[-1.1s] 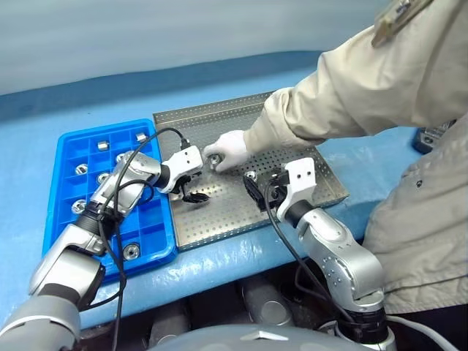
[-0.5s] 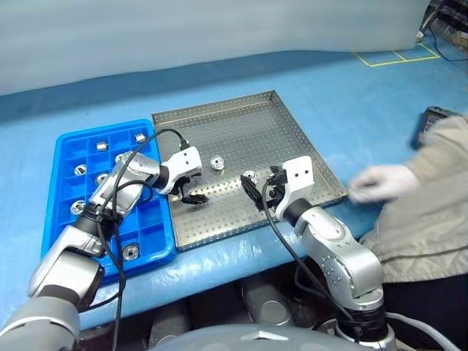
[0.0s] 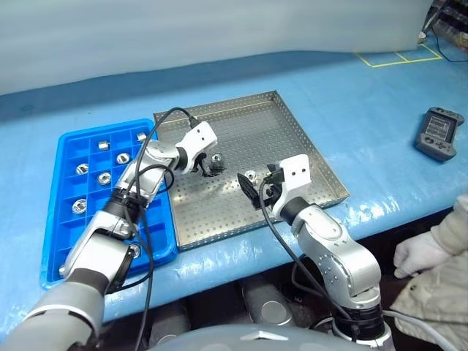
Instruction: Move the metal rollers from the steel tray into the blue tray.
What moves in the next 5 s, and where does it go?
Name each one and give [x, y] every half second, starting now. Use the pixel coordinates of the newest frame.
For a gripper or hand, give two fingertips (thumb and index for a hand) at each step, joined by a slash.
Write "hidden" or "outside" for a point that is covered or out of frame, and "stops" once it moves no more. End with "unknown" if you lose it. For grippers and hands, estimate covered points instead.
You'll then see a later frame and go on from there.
metal roller: [217, 160] [217, 156] [213, 146] [173, 134] [148, 151] [150, 171] [155, 182] hidden [102, 211] [98, 214] [98, 214]
metal roller: [250, 178] [248, 177] [248, 177] hidden [279, 184] hidden hidden [254, 179] [227, 178] [229, 170] [235, 159]
left gripper: [205, 152]/[225, 168] [209, 152]/[222, 162] [206, 142]/[219, 150] [166, 131]/[183, 137] [140, 149]/[160, 154] [143, 157]/[168, 162] [148, 148]/[181, 153] [210, 146]/[242, 149] [226, 156]/[251, 164] [226, 154]/[249, 162] [229, 150]/[250, 156]
right gripper: [238, 173]/[268, 165] [238, 175]/[269, 166] [237, 173]/[268, 165] [224, 175]/[253, 163] [211, 178]/[239, 164] [214, 177]/[241, 163] [223, 173]/[252, 161] [250, 173]/[282, 163] [269, 178]/[303, 173] [268, 177]/[301, 173] [265, 174]/[299, 170]
white-gloved human hand: [396, 266]/[398, 276] [405, 308]/[412, 324] [404, 325]/[413, 344] [412, 340]/[419, 349] outside outside outside [416, 303]/[421, 318] outside outside outside

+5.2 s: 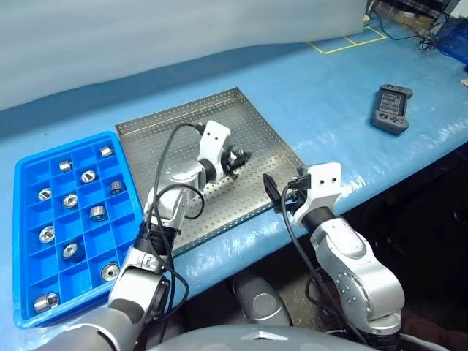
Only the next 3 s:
metal roller: [98, 214] [118, 202] [127, 195] [133, 191] [139, 189] hidden hidden
metal roller: [237, 154] [172, 137] [155, 162] [151, 193] [159, 208] stops
left gripper: [230, 148]/[251, 154] [164, 131]/[190, 135] [147, 155]/[173, 160] [144, 185]/[169, 193] [145, 193]/[172, 208] [148, 173]/[180, 185] [157, 177]/[188, 190]
right gripper: [264, 173]/[298, 169] [243, 176]/[274, 167] [226, 188]/[253, 173] [210, 202]/[234, 181] [202, 205]/[226, 183] [211, 202]/[236, 181] [225, 192]/[250, 170]

